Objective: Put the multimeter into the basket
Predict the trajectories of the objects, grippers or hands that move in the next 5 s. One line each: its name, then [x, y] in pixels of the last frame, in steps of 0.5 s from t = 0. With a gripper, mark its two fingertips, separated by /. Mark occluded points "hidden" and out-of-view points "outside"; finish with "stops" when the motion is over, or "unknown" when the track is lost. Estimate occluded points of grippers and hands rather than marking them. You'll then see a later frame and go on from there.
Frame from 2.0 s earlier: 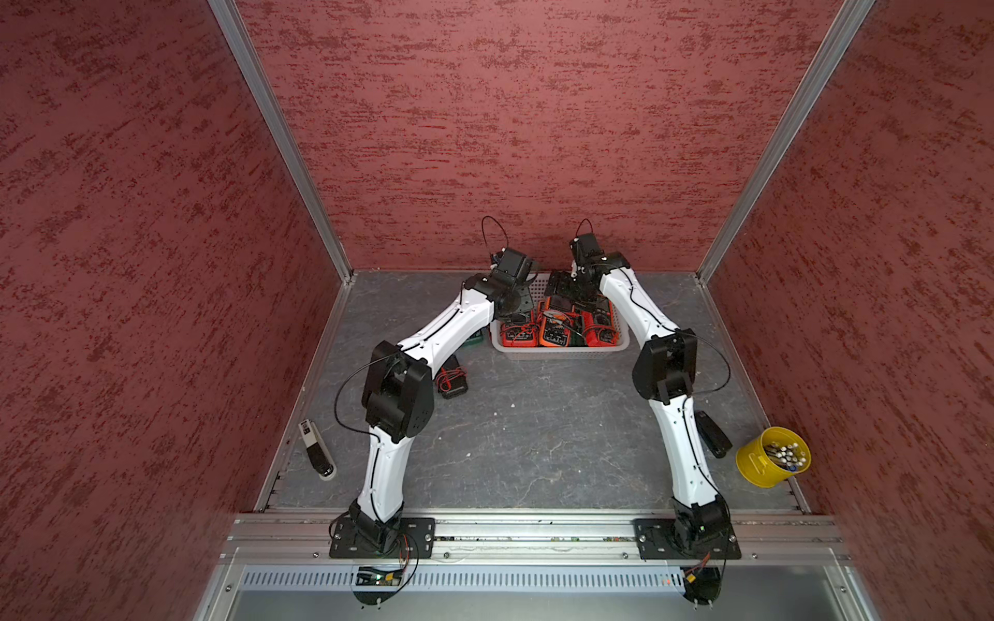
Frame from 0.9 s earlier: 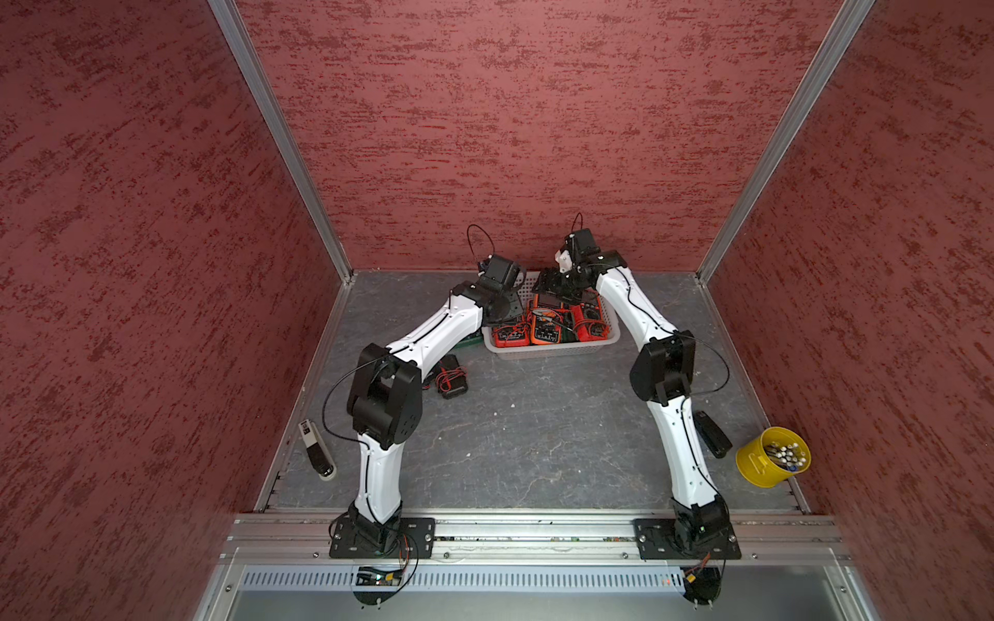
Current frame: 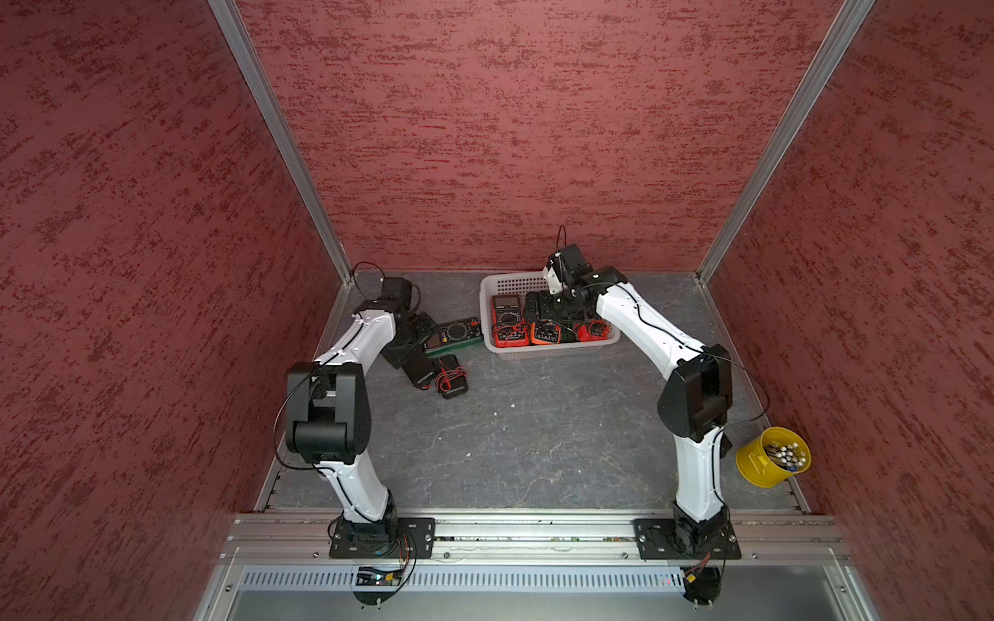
red multimeter: [589, 317] [589, 317] [589, 317] [589, 317] [589, 317] [589, 317] [584, 310] [573, 300] stops
plain black multimeter: [418, 369] [418, 369] [418, 369] [413, 358] [423, 328] [426, 321] [426, 321] [426, 321] [442, 312] [484, 293] [495, 292]
robot's left gripper: [405, 359]/[432, 334] [403, 374]/[425, 354] [406, 378]/[424, 361] [399, 370]/[420, 352] [411, 331]/[434, 316] [413, 333]/[436, 318] [413, 333]/[436, 319] [413, 333]/[436, 318] [430, 317]/[454, 303] [474, 295]/[498, 286] [484, 290]/[506, 282]
robot's right gripper: [525, 314]/[559, 315] [533, 309]/[568, 312] [538, 306]/[573, 309] [548, 300]/[581, 305] [539, 306]/[570, 320] [538, 301]/[566, 320] [536, 289]/[562, 308] [529, 278]/[540, 284] [525, 276]/[545, 286] [554, 257]/[583, 271] [565, 269]/[595, 283]

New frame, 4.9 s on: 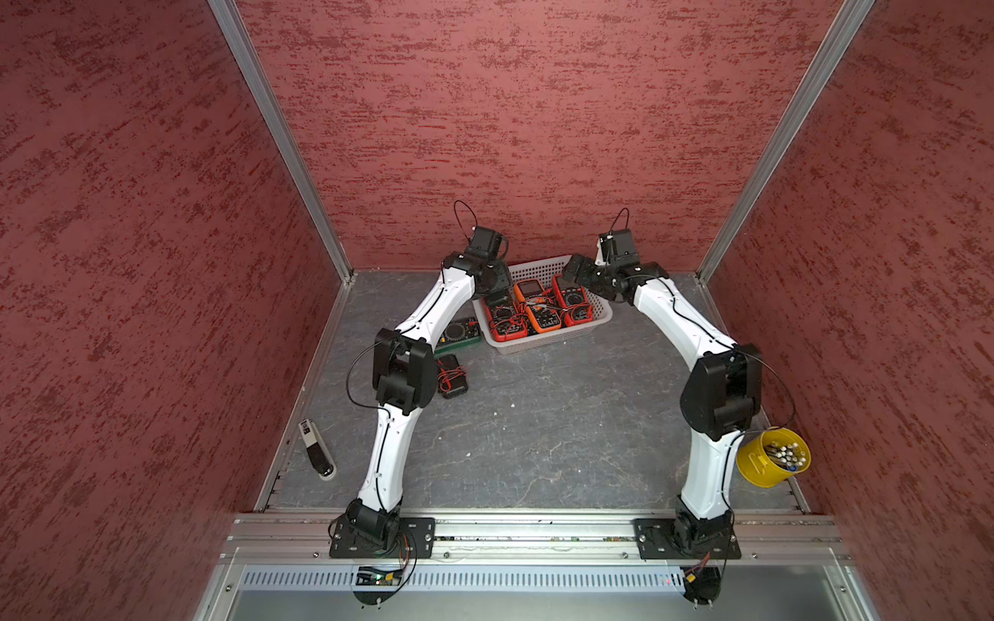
small black multimeter with red leads: [450, 376] [450, 376] [450, 376] [450, 376] [450, 376] [450, 376] [448, 378] [446, 374] [453, 323] [509, 289] [525, 292]
robot's left gripper: [484, 288]/[506, 280] [480, 299]/[502, 292] [480, 300]/[511, 289] [456, 306]/[491, 291] [436, 379]/[471, 361] [435, 387]/[468, 369] [435, 389]/[464, 374] [433, 381]/[458, 368] [449, 327]/[475, 313] [503, 284]/[528, 274] [516, 296]/[540, 287]
robot's right gripper: [564, 270]/[594, 284] [567, 268]/[597, 281] [567, 271]/[598, 285] [573, 271]/[605, 285] [576, 276]/[608, 289] [576, 281]/[608, 294] [576, 283]/[608, 296] [576, 283]/[609, 296] [577, 281]/[610, 294] [583, 283]/[615, 297] [588, 283]/[620, 296]

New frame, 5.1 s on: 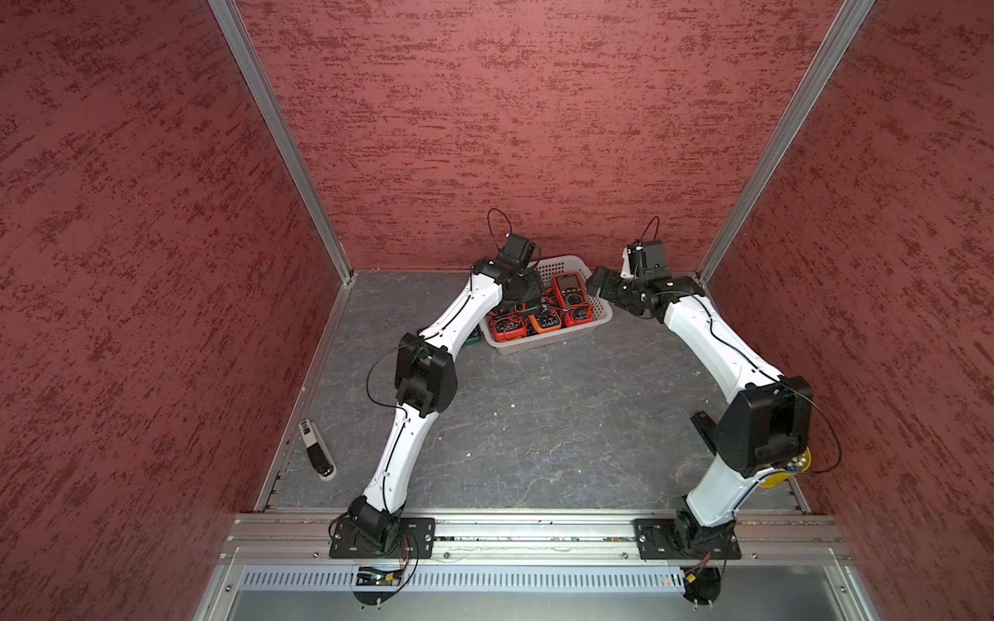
green multimeter: [450, 335] [450, 335] [450, 335] [450, 335] [450, 335] [450, 335] [451, 341] [459, 362] [476, 395] [492, 416] [503, 422]
robot's left gripper: [517, 299]/[540, 289] [511, 307]/[543, 294] [514, 297]/[546, 283] [444, 293]/[476, 273] [427, 304]/[443, 291] [435, 309]/[448, 299] [443, 324]/[456, 315] [450, 349]/[459, 343] [464, 382]/[471, 377] [479, 405]/[486, 400] [482, 409]/[490, 404]
robot's right gripper: [588, 283]/[620, 296] [586, 283]/[618, 297] [586, 283]/[618, 297] [586, 282]/[618, 294] [580, 285]/[615, 297] [580, 283]/[615, 296] [579, 287]/[614, 299] [580, 307]/[614, 319] [556, 362]/[592, 372] [524, 400]/[561, 405] [507, 406]/[543, 410]

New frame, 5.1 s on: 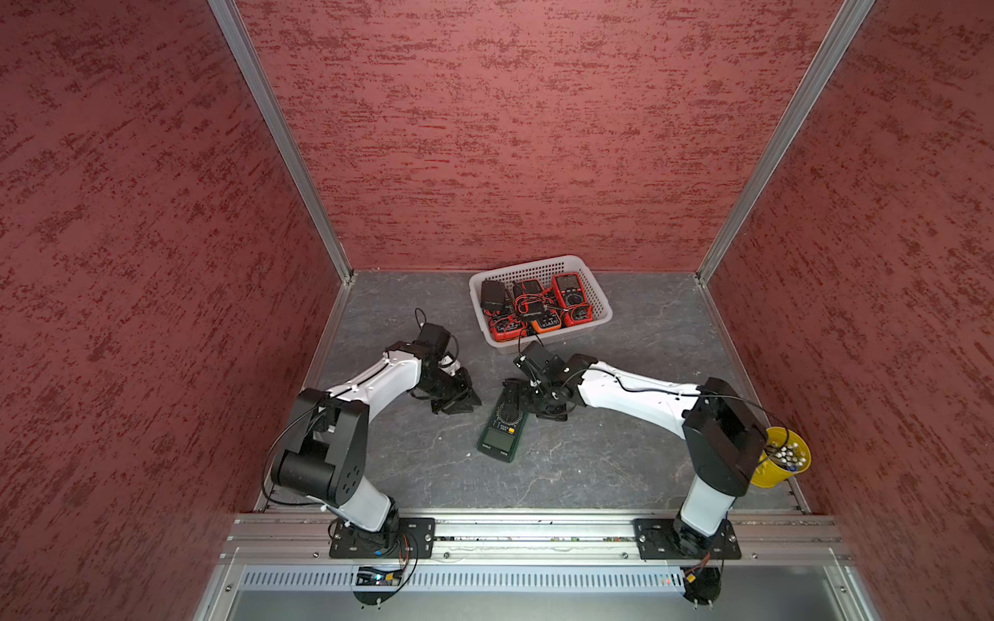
green multimeter: [505, 424] [508, 425] [517, 424] [518, 426] [521, 418] [530, 363] [578, 286] [575, 281] [569, 285] [563, 289] [558, 292]
robot's left gripper: [474, 410]/[481, 404] [481, 441]/[488, 438] [486, 443]/[494, 439] [449, 431]/[468, 417] [434, 427]/[462, 401] [433, 398]/[458, 371] [432, 381]/[457, 354] stops
robot's right gripper: [505, 409]/[541, 414] [498, 417]/[533, 423] [497, 416]/[534, 418] [499, 432]/[536, 425] [506, 432]/[538, 423] [512, 362]/[547, 353] [561, 282]/[594, 278] [561, 277]/[590, 273] [554, 283]/[582, 280] [546, 290]/[573, 286] [543, 299]/[575, 294]

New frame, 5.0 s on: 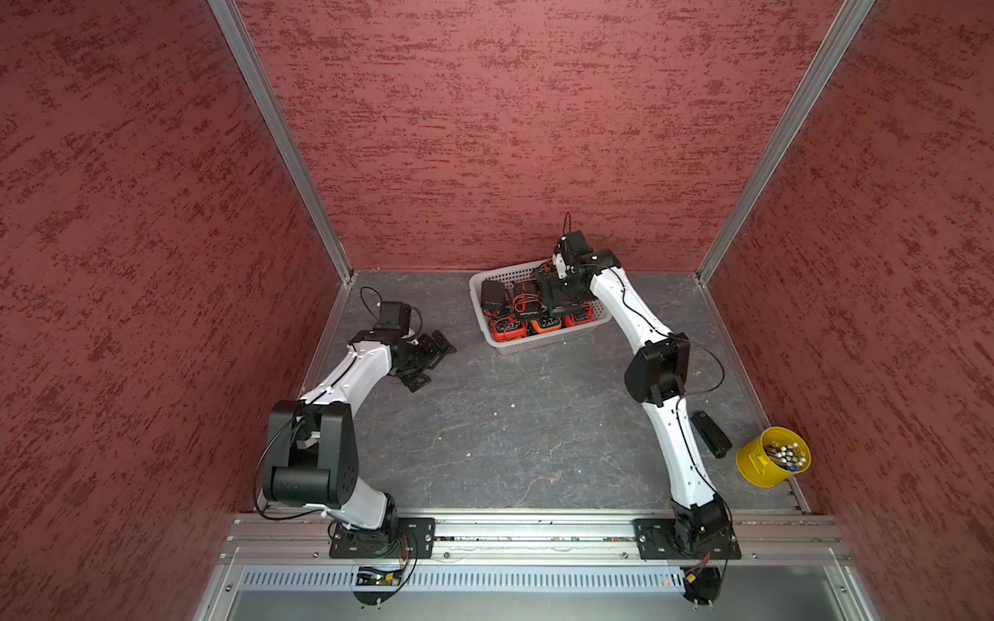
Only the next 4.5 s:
robot's left gripper: [430, 378]/[455, 351] [415, 361]/[441, 336] [378, 350]/[413, 332] [364, 358]/[404, 350] [368, 348]/[406, 341] [387, 343]/[424, 341] stops
robot's right gripper: [543, 299]/[575, 294] [559, 274]/[595, 271] [620, 321]/[662, 325] [636, 348]/[679, 352] [633, 344]/[675, 346] stops

